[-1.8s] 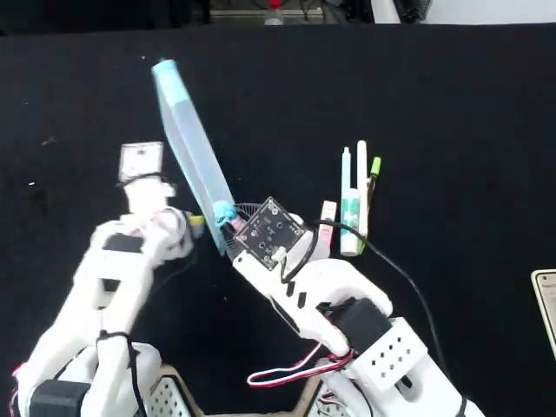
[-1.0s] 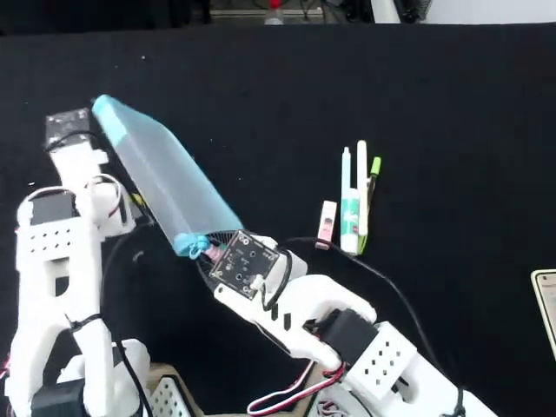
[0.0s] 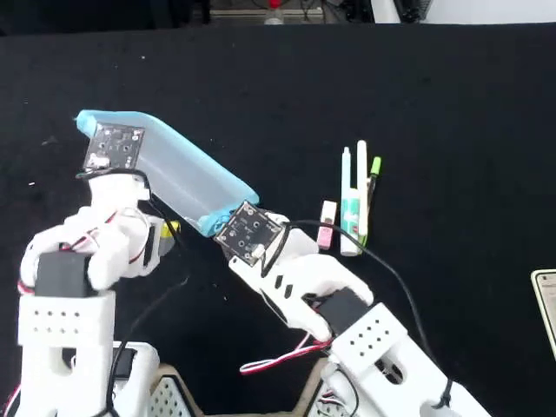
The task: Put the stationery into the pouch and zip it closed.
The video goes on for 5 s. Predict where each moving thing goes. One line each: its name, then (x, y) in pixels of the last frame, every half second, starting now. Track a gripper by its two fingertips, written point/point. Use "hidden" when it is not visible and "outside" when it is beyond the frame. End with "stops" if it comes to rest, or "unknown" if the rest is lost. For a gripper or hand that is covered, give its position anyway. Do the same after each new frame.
blue mesh zipper pouch: (165, 169) (164, 167) (164, 167) (164, 167) (163, 165) (162, 162) (162, 158) (163, 162) (164, 163) (165, 164) (186, 168)
left gripper: (180, 225)/(151, 216) (209, 242)/(174, 222) (212, 225)/(173, 214) (211, 231)/(171, 216) (214, 225)/(175, 213) (215, 221)/(176, 210) (215, 212)/(182, 201) (212, 202)/(179, 191) (211, 206)/(177, 195) (209, 209)/(175, 199) (197, 204)/(162, 197)
right gripper: (217, 224)/(227, 215) (216, 223)/(226, 214) (216, 223)/(226, 214) (216, 223)/(226, 214) (216, 223)/(226, 213) (216, 222)/(226, 213) (216, 222)/(226, 213) (216, 222)/(226, 213) (216, 222)/(226, 213) (216, 222)/(226, 213) (222, 212)/(231, 202)

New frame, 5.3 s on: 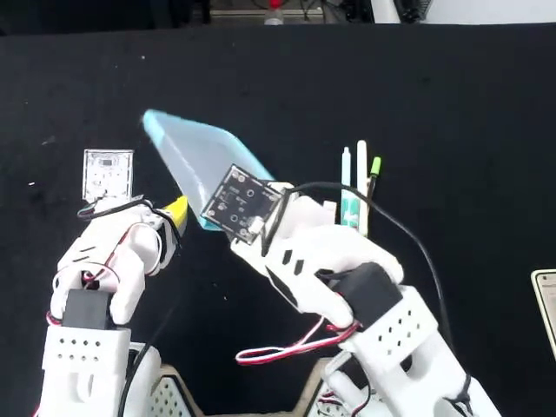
blue mesh zipper pouch: (207, 170) (213, 177) (220, 177) (219, 175) (219, 172) (219, 170) (220, 168) (221, 166) stops
left gripper: (186, 196)/(149, 194) (191, 215)/(155, 208) (210, 240)/(176, 235) (211, 237)/(180, 232) (211, 235)/(184, 230) (210, 231)/(186, 227) (198, 223)/(181, 218) (186, 215)/(176, 210) (180, 206)/(162, 203) (175, 198)/(150, 197) (167, 196)/(152, 193)
right gripper: (227, 202)/(236, 192) (228, 215)/(238, 206) (228, 215)/(238, 206) (229, 215)/(238, 206) (229, 215)/(239, 206) (231, 214)/(241, 205) (239, 208)/(249, 199) (248, 201)/(257, 193) (251, 198)/(261, 190) (253, 196)/(263, 188) (255, 193)/(265, 185)

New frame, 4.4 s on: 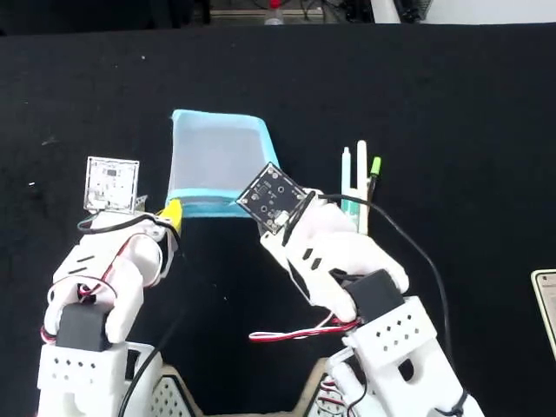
blue mesh zipper pouch: (222, 165) (224, 164) (226, 163) (218, 168) (209, 173) (204, 176) (201, 178) (199, 182) (199, 186) (200, 187) (203, 188)
left gripper: (176, 199)/(149, 198) (169, 196)/(152, 194) (162, 194)/(154, 189) (163, 184)/(155, 180) (164, 174)/(157, 171) (160, 174)/(153, 170) (152, 181)/(145, 176) (151, 186)/(144, 181) (157, 189)/(149, 183) (158, 193)/(150, 187) (158, 199)/(151, 193)
right gripper: (253, 196)/(262, 189) (255, 194)/(265, 186) (257, 191)/(267, 183) (251, 180)/(261, 172) (245, 169)/(254, 161) (252, 166)/(261, 158) (268, 169)/(277, 161) (281, 175)/(291, 167) (292, 182)/(302, 175) (310, 183)/(320, 177) (337, 185)/(351, 181)

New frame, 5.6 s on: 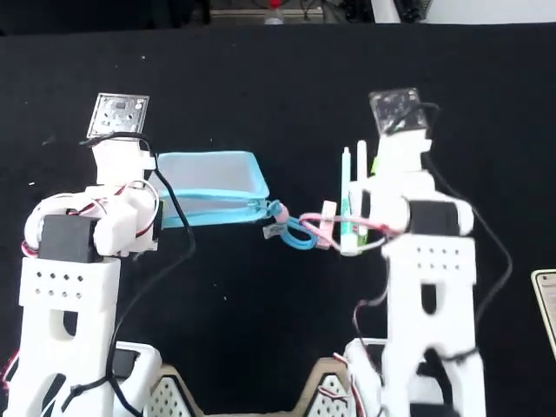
green and white glue stick: (350, 222) (350, 222) (350, 222) (343, 226) (340, 231) (338, 233) (373, 235) (418, 237) (445, 237) (445, 234) (444, 232)
right gripper: (369, 187)/(387, 186) (354, 187)/(376, 186) (341, 190)/(367, 190) (336, 200)/(359, 202) (335, 207)/(355, 209) (330, 215)/(349, 216) (366, 219)/(385, 222) (414, 220)/(432, 226) (443, 221)/(460, 228) (440, 221)/(460, 229) (436, 223)/(463, 233)

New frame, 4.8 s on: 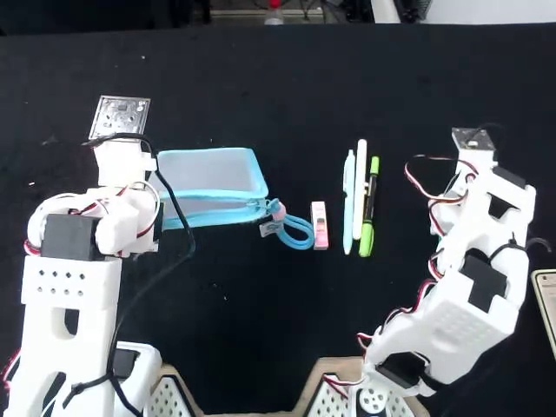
green and white glue stick: (444, 231) (442, 236) (440, 244) (441, 246) hidden hidden hidden (218, 204) (221, 203) (197, 190) hidden
right gripper: (436, 223)/(460, 233) (435, 227)/(461, 237) (435, 234)/(456, 242) (429, 227)/(447, 233) (410, 205)/(429, 209) (352, 202)/(370, 199) (284, 203)/(302, 193) (216, 205)/(233, 187) (206, 204)/(224, 186) (204, 218)/(224, 192) (279, 182)/(288, 175)

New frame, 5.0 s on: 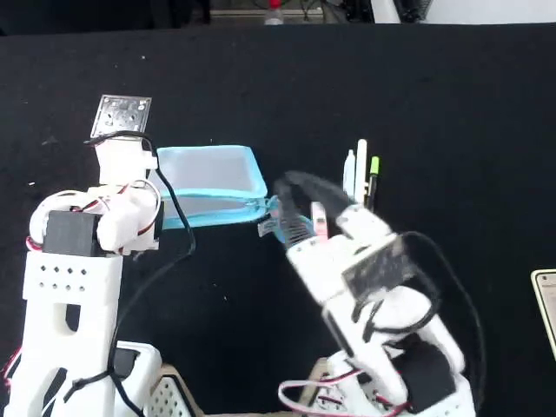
pink eraser: (320, 226) (320, 226) (320, 226) (320, 226) (333, 222) (393, 221) (440, 258) (442, 255) (441, 254) stops
right gripper: (279, 182)/(288, 175) (318, 199)/(336, 191) (311, 210)/(337, 205) (309, 215)/(334, 211) (324, 212)/(341, 211) (383, 209)/(401, 210) (436, 246)/(452, 253) (438, 243)/(453, 250) (437, 241)/(453, 248) (436, 239)/(452, 246) (435, 236)/(451, 243)

